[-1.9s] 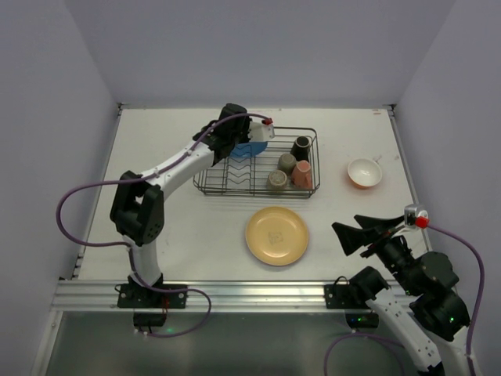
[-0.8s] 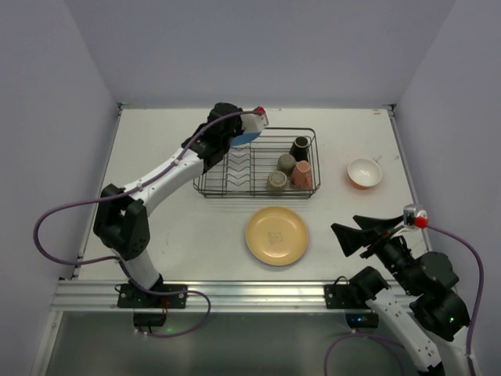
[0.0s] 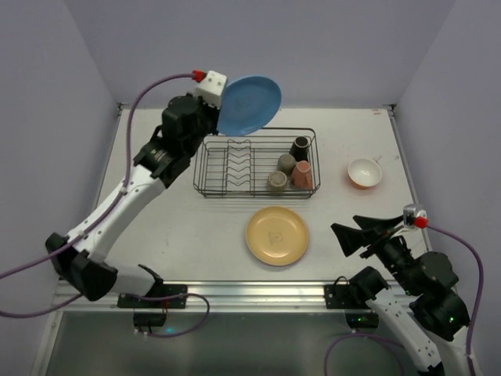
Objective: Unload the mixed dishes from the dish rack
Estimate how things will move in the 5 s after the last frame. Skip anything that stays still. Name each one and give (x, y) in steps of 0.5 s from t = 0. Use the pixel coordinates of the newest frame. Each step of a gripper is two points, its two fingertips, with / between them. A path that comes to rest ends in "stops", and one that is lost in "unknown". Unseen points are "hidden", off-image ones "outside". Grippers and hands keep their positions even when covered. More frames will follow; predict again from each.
blue plate: (248, 106) (271, 196) (279, 239) (273, 236) (270, 235) (274, 236) stops
robot's left gripper: (215, 105)/(216, 105) (242, 198)/(243, 198) (248, 238)/(249, 238) (244, 231)/(246, 231) (243, 230)/(244, 231) (246, 232)/(248, 232) (252, 229)/(254, 229) (246, 226)/(260, 228) (232, 206)/(252, 212) (172, 191)/(202, 191) (153, 195)/(184, 191)
robot's right gripper: (333, 223)/(353, 215) (340, 216)/(362, 212) (342, 215)/(365, 212) (341, 216)/(364, 212) (340, 217)/(363, 213) (340, 217)/(362, 213) (340, 218)/(362, 213) (339, 218)/(361, 213) (339, 219)/(361, 213) (319, 189)/(347, 190) (270, 143)/(297, 141)

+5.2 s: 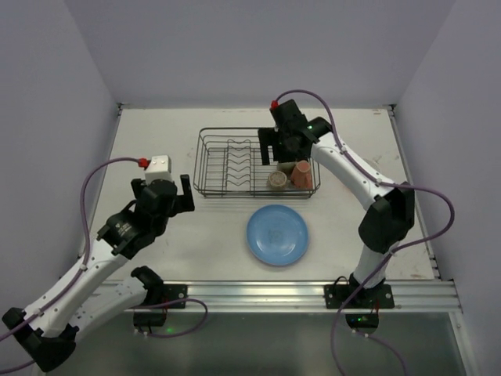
speckled beige cup: (277, 180) (277, 180) (277, 180) (277, 180) (277, 181) (277, 179) (275, 168) (276, 166) (277, 179) (282, 184) (283, 182)
robot's left gripper: (156, 195)/(187, 192) (159, 196)/(190, 195) (160, 196)/(191, 195) (161, 195)/(192, 194) (162, 195)/(192, 194) (162, 195)/(193, 194) (165, 194)/(195, 194) (209, 171)/(228, 187) (250, 180)/(258, 214) (270, 190)/(273, 211) (282, 194)/(284, 201)
robot's right gripper: (265, 163)/(289, 159) (265, 174)/(288, 170) (265, 178)/(288, 173) (266, 180)/(288, 175) (268, 185)/(288, 180) (269, 184)/(287, 179) (265, 166)/(283, 163) (268, 160)/(281, 162) (274, 183)/(275, 183) (278, 186)/(277, 186) (278, 184)/(278, 183)

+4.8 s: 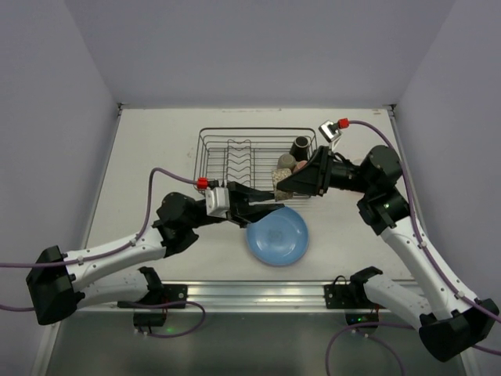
speckled beige cup: (283, 184) (285, 179) (284, 176) (254, 177) (219, 205) (208, 232) stops
robot's left gripper: (282, 196)/(284, 204) (285, 194)/(285, 194) (284, 190)/(284, 190) (260, 182)/(260, 182) (220, 221)/(220, 221) (217, 240)/(217, 240) (207, 232)/(229, 242) (210, 202)/(238, 213) (202, 194)/(229, 208) (205, 197)/(230, 213) (206, 198)/(231, 214)
robot's right gripper: (278, 184)/(278, 183) (280, 180)/(279, 180) (279, 182)/(278, 180) (291, 171)/(304, 169) (317, 185)/(340, 179) (319, 192)/(342, 184) (318, 191)/(341, 184) (305, 173)/(329, 172) (297, 157)/(320, 154) (295, 168)/(315, 162) (295, 174)/(310, 168)

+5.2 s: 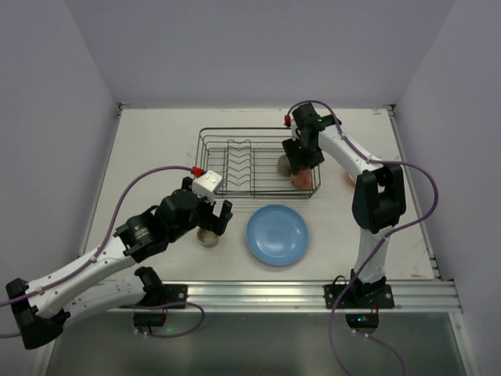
pink mug: (301, 175) (300, 175) (299, 175) (299, 173) (297, 167) (295, 162) (288, 153) (286, 149) (284, 151) (285, 149) (276, 143)
robot's left gripper: (206, 198)/(231, 213) (206, 198)/(231, 214) (206, 198)/(231, 214) (206, 198)/(231, 213) (207, 198)/(232, 214) (216, 184)/(242, 194) (240, 158)/(258, 168) (256, 155)/(263, 171) (274, 152)/(275, 169) (280, 159)/(280, 159) (273, 156)/(273, 156)
robot's right gripper: (295, 173)/(309, 168) (293, 172)/(307, 168) (293, 173)/(307, 168) (293, 172)/(308, 168) (293, 165)/(308, 162) (292, 156)/(306, 156) (290, 146)/(301, 146) (292, 143)/(298, 142) (292, 146)/(295, 144) (293, 146)/(296, 143) (291, 149)/(292, 145)

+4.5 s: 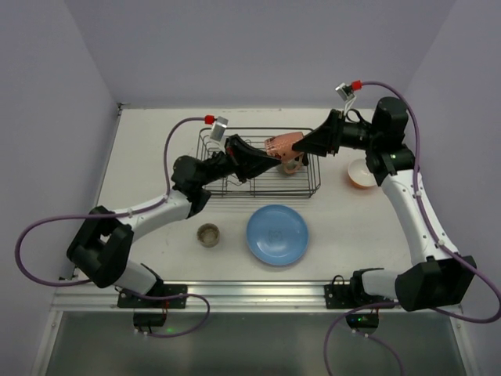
pink mug: (285, 149) (275, 142) (256, 142) hidden (146, 183) (156, 187) stops
robot's left gripper: (280, 158)/(280, 159) (272, 155)/(272, 155) (258, 151)/(258, 151) (202, 132)/(202, 132) (161, 174)/(161, 174) (169, 191)/(169, 191) (162, 187)/(177, 186) (146, 164)/(174, 162) (154, 176)/(181, 178) (170, 183)/(195, 188) (174, 184)/(199, 190)
robot's right gripper: (293, 146)/(295, 143) (290, 149)/(292, 145) (297, 143)/(302, 141) (306, 147)/(322, 144) (306, 161)/(326, 158) (305, 164)/(325, 160) (303, 165)/(323, 160) (297, 161)/(315, 157) (276, 148)/(298, 143) (282, 160)/(301, 150) (279, 167)/(296, 156)

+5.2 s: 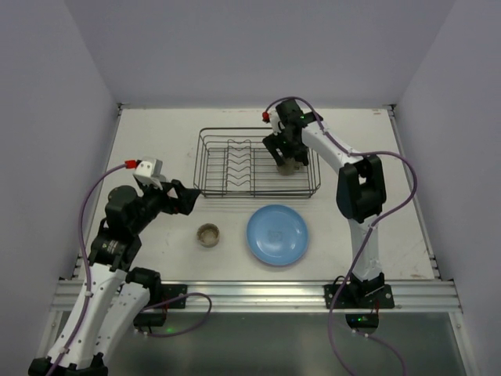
grey-green mug: (287, 164) (287, 164) (285, 163) (281, 153) (279, 154) (278, 161) (281, 165) (277, 163) (263, 153) (248, 143) hidden
robot's left gripper: (174, 184)/(199, 190) (174, 183)/(199, 190) (174, 184)/(199, 190) (178, 182)/(202, 188) (232, 165)/(244, 177) (252, 161)/(264, 184) (271, 165)/(278, 180) (284, 172)/(284, 173) (285, 171)/(285, 171) (259, 156)/(260, 156) (164, 131)/(164, 131)
robot's right gripper: (279, 165)/(296, 154) (279, 169)/(292, 160) (277, 169)/(290, 160) (272, 155)/(286, 149) (270, 156)/(278, 156) (275, 159)/(274, 163) (279, 163)/(277, 164) (279, 165)/(277, 165) (283, 165)/(278, 164) (293, 160)/(293, 162) (298, 172)/(308, 167)

